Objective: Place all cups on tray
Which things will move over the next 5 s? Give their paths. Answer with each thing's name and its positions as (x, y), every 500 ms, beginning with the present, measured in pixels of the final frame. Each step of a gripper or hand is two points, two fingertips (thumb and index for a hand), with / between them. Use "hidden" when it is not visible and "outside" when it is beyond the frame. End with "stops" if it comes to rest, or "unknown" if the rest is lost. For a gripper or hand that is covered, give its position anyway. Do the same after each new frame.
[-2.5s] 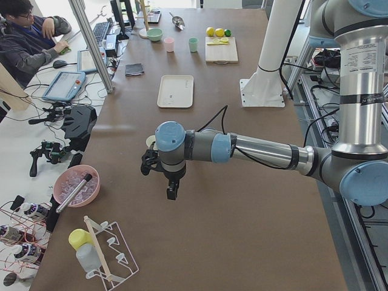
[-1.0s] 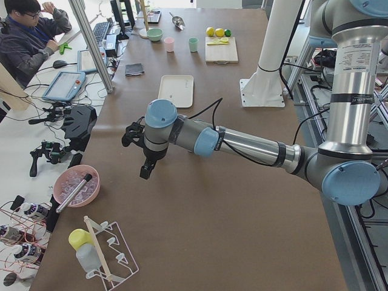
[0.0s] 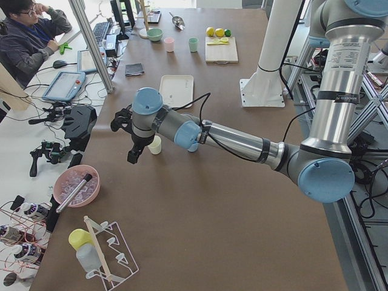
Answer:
pale yellow cup: (154, 145) (154, 145) (154, 145) (154, 145) (154, 145) (153, 137) (152, 118) (158, 110) (163, 101) (167, 95) hidden
robot's left gripper: (135, 161)/(147, 144) (143, 155)/(150, 139) (145, 155)/(151, 140) (146, 158)/(152, 144) (151, 158)/(157, 146) (152, 145)/(152, 144) (153, 119)/(153, 119) (164, 100)/(164, 99) (167, 100)/(167, 98) (159, 101)/(162, 90) (147, 113)/(152, 100)
robot's right gripper: (183, 1)/outside (176, 19)/(175, 13) (175, 24)/(175, 18) (175, 24)/(175, 18) (175, 24)/(175, 18) (176, 24)/(175, 18) (176, 24)/(176, 18) (176, 24)/(176, 18) (176, 25)/(176, 19) (175, 26)/(175, 20) (169, 29)/(169, 23)

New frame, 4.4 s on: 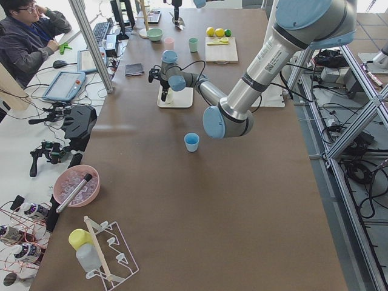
pink cup: (169, 44) (169, 44) (169, 44) (169, 44) (168, 45) (168, 49) (167, 60) (167, 71) (167, 76) stops
robot's left gripper: (163, 101)/(166, 92) (149, 106)/(153, 93) (144, 136)/(152, 122) (144, 141)/(153, 128) (143, 141)/(152, 128) (143, 141)/(152, 127) (143, 141)/(152, 127) (143, 140)/(152, 126) (143, 140)/(152, 126) (149, 136)/(155, 122) (166, 147)/(171, 133)
robot's right gripper: (176, 25)/(175, 19) (171, 28)/(171, 22) (166, 35)/(166, 29) (169, 42)/(168, 36) (169, 45)/(169, 42) (166, 44)/(166, 44) (163, 56)/(163, 56) (167, 70)/(167, 70) (167, 74)/(168, 70) (161, 65)/(164, 58) (161, 46)/(163, 39)

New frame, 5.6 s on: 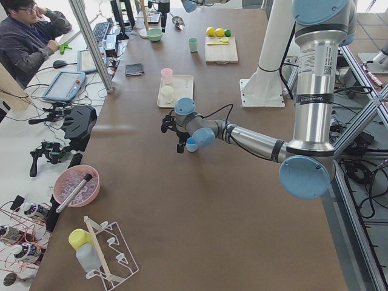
blue cup: (192, 142) (191, 141) (188, 131) (185, 121) (183, 112) (183, 105) (184, 98) (184, 95) hidden hidden hidden
hand on the left: (38, 14)/(36, 8) (37, 13)/(35, 8) (36, 11)/(34, 6) (35, 8)/(32, 4) (34, 6)/(31, 2) (36, 9)/(33, 4) (37, 12)/(35, 7) stops
robot's left gripper: (181, 152)/(186, 138) (186, 154)/(191, 140) (190, 152)/(193, 144) (189, 141)/(189, 141) (181, 114)/(181, 113) (184, 99)/(184, 99) (183, 98)/(183, 98) (176, 99)/(178, 92) (154, 109)/(159, 96) (146, 123)/(154, 110) (146, 124)/(154, 111)
robot's right gripper: (164, 34)/(165, 28) (165, 34)/(166, 28) (168, 30)/(168, 24) (173, 21)/(173, 16) (180, 20)/(180, 14) (182, 20)/(181, 14) (182, 20)/(181, 14) (184, 19)/(183, 14) (189, 26)/(188, 20) (193, 35)/(192, 29) (193, 42)/(193, 35)

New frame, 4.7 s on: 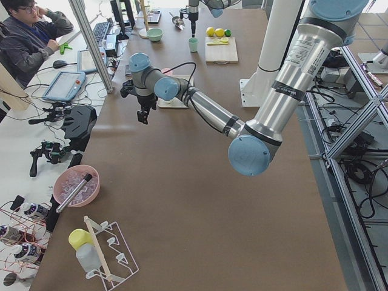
green cup: (193, 45) (193, 45) (192, 45) (188, 50) (184, 55) (185, 65) (185, 74) stops
robot's left gripper: (146, 124)/(154, 111) (146, 125)/(154, 112) (146, 125)/(154, 112) (146, 125)/(154, 112) (146, 125)/(154, 112) (147, 125)/(155, 112) (147, 125)/(155, 112) (149, 131)/(157, 118) (146, 141)/(154, 126) (137, 167)/(147, 150) (144, 208)/(155, 187)
robot's right gripper: (193, 38)/(192, 32) (193, 42)/(193, 36) (193, 43)/(193, 41) (189, 44)/(189, 43) (185, 55)/(185, 54) (185, 70)/(186, 69) (183, 74)/(185, 69) (176, 62)/(178, 55) (179, 34)/(179, 27) (185, 10)/(184, 4) (191, 4)/outside

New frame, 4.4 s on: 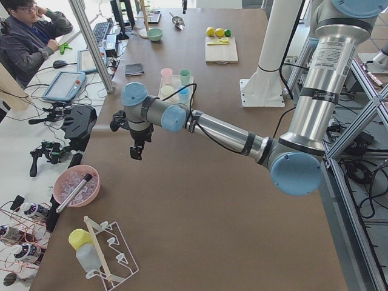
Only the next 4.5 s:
robot's left gripper: (139, 159)/(149, 143) (137, 197)/(149, 177) (156, 221)/(166, 199) (169, 223)/(177, 200) (175, 222)/(183, 199) (174, 225)/(183, 202) (174, 224)/(183, 201) (175, 224)/(184, 201) (180, 225)/(188, 202) (181, 225)/(189, 202)
robot's right gripper: (184, 14)/(183, 8) (190, 5)/outside (192, 3)/outside (197, 4)/outside stops

